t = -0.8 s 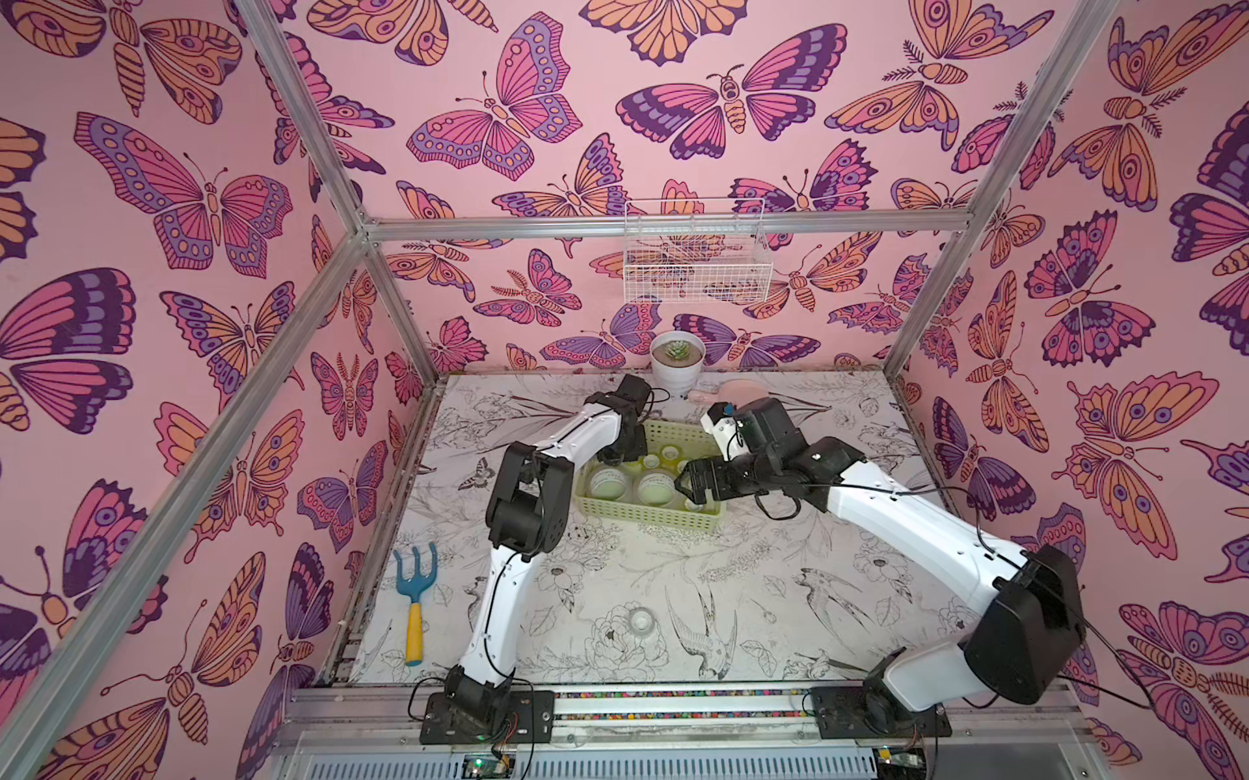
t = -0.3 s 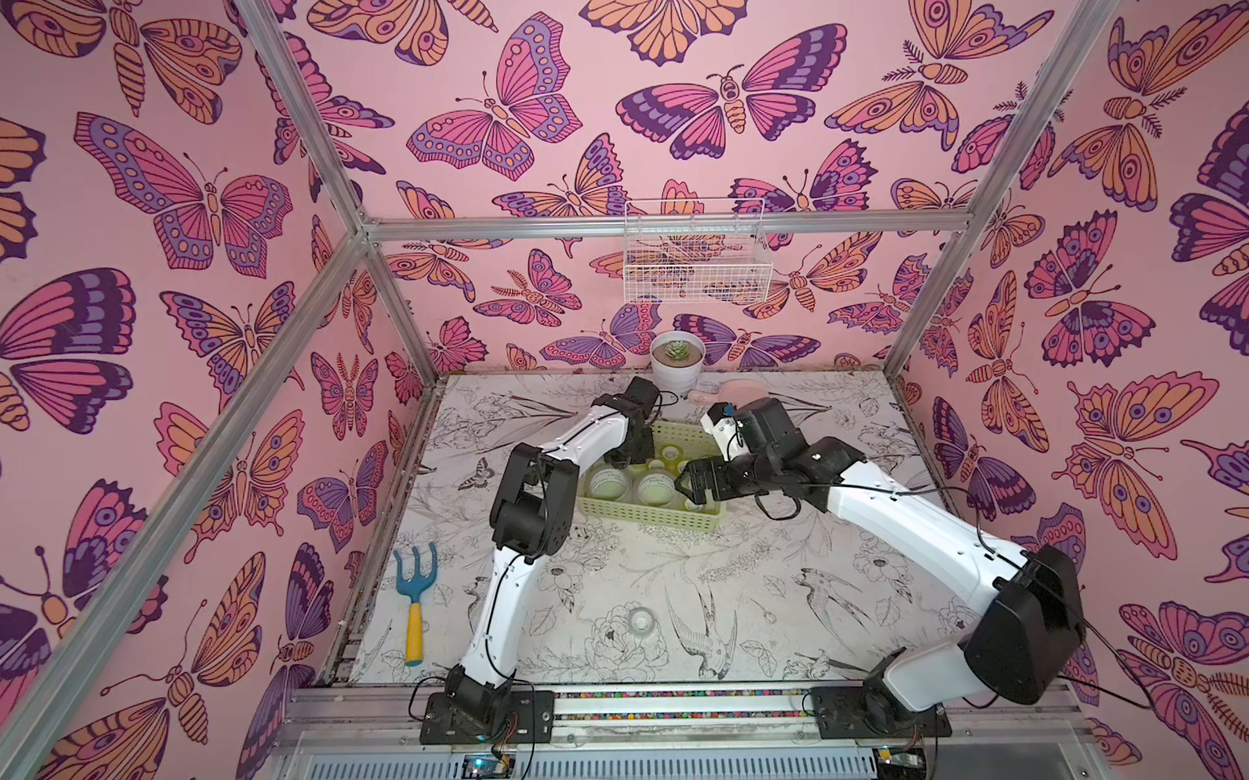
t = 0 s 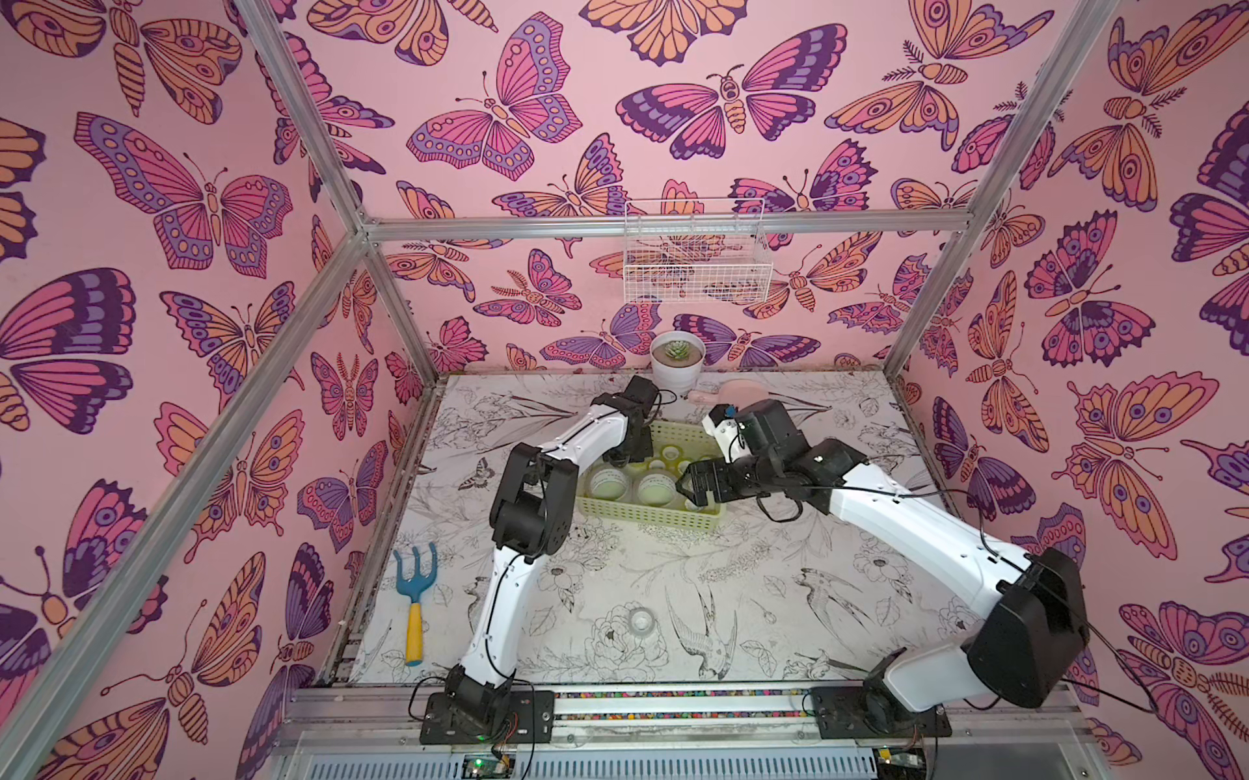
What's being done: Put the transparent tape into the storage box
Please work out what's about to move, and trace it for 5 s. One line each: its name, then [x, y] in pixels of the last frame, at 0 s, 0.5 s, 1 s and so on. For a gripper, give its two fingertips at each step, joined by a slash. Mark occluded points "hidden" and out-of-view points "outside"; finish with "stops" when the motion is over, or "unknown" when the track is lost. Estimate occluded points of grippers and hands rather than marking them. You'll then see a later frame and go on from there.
robot's left gripper: [627, 458]/[636, 457] [626, 453]/[641, 451] [622, 454]/[644, 451] [602, 443]/[643, 435] [569, 475]/[619, 460] [535, 554]/[587, 532] [573, 598]/[625, 588] [606, 614]/[645, 612] [605, 624]/[639, 621] [619, 621]/[628, 621] [605, 606]/[614, 605]
robot's right gripper: [677, 487]/[718, 480] [677, 487]/[718, 480] [677, 490]/[718, 484] [680, 491]/[720, 485] [676, 493]/[715, 485] [656, 517]/[692, 500] [663, 526]/[699, 508] [669, 535]/[706, 516] [679, 547]/[716, 528] stops

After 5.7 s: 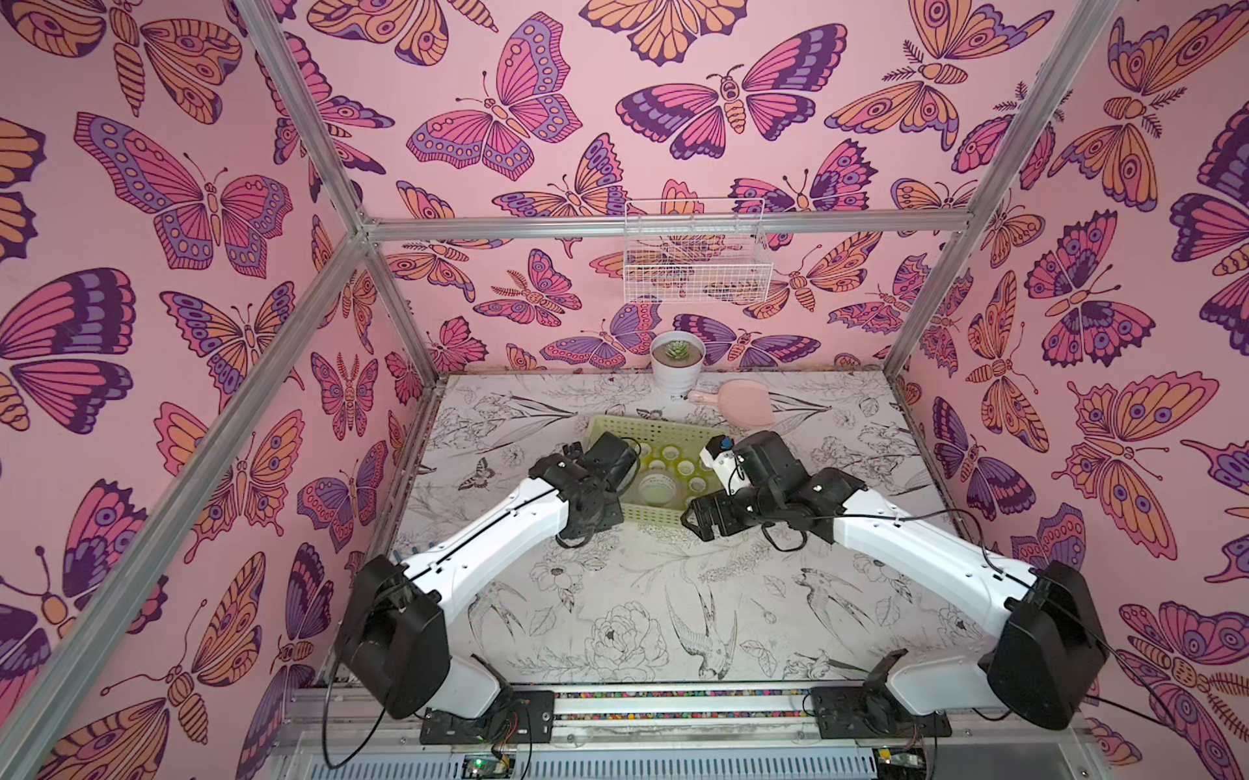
robot's left gripper: [589, 521]/[597, 519] [598, 471]/[605, 469] [603, 453]/[610, 452] [610, 459]/[617, 458] [611, 459]/[624, 457] [607, 453]/[629, 449] [576, 437]/[625, 427] [477, 479]/[532, 463] [441, 510]/[489, 490] [460, 495]/[507, 479] [462, 486]/[510, 471]
robot's right gripper: [682, 521]/[722, 507] [681, 507]/[721, 493] [687, 506]/[729, 491] [689, 502]/[731, 488] [689, 502]/[732, 487] [693, 492]/[738, 478] [738, 457]/[790, 450] [814, 479]/[871, 480] [837, 478]/[891, 485] [840, 478]/[891, 488] [828, 474]/[878, 479]

